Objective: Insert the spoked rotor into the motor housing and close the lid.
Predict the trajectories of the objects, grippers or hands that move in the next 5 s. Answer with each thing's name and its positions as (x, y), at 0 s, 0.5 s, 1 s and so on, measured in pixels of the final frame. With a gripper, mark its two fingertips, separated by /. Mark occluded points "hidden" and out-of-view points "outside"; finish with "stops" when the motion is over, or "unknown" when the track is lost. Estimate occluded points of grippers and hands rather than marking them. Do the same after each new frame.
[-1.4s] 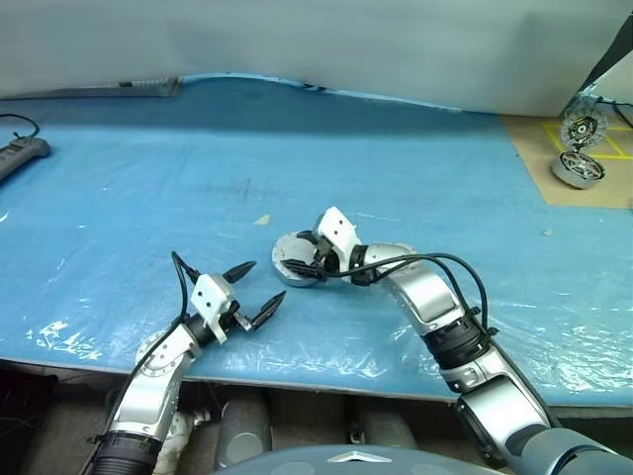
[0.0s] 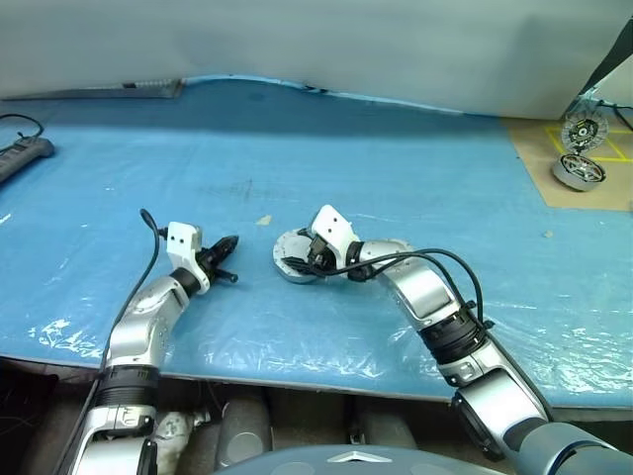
round silver motor housing: (299, 257) (299, 257) (299, 256) (299, 256) (300, 256) (300, 256) (298, 257) (294, 258) (299, 248) (314, 221) (305, 207)
round grey housing lid: (298, 252) (298, 252) (298, 251) (298, 251) (299, 251) (299, 251) (297, 252) (293, 253) (298, 243) (313, 217) (304, 202)
left gripper: (237, 237)/(238, 238) (267, 230)/(272, 225) (280, 244)/(286, 238) (279, 244)/(284, 239) (280, 244)/(285, 239) (279, 243)/(285, 238) (278, 243)/(283, 238) (276, 243)/(281, 238) (273, 236)/(278, 225) (267, 218)/(272, 194) (280, 222)/(280, 194)
right gripper: (281, 259)/(297, 233) (281, 258)/(297, 232) (280, 257)/(296, 232) (281, 258)/(299, 230) (288, 256)/(311, 230) (307, 250)/(331, 245) (299, 256)/(307, 261) (307, 257)/(313, 264) (312, 249)/(317, 257) (326, 224)/(328, 236) (318, 210)/(320, 223)

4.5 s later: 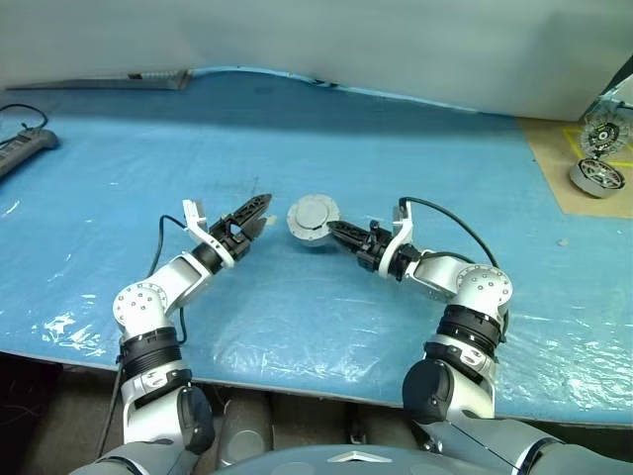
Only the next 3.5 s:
round silver motor housing: (314, 221) (305, 207) (284, 201) (281, 205) (270, 190) (293, 190) (276, 196) (267, 200)
round grey housing lid: (313, 217) (304, 202) (283, 197) (280, 200) (270, 185) (293, 185) (276, 191) (266, 194)
left gripper: (267, 218)/(272, 194) (280, 222)/(280, 194) (290, 212)/(294, 180) (287, 211)/(290, 190) (277, 193)/(280, 177) (300, 192)/(304, 179) (268, 215)/(285, 211) (245, 233)/(274, 240)
right gripper: (326, 224)/(328, 236) (318, 210)/(320, 223) (300, 206)/(304, 217) (297, 208)/(301, 220) (309, 256)/(338, 236) (329, 252)/(362, 234) (331, 252)/(365, 235) (340, 251)/(376, 238)

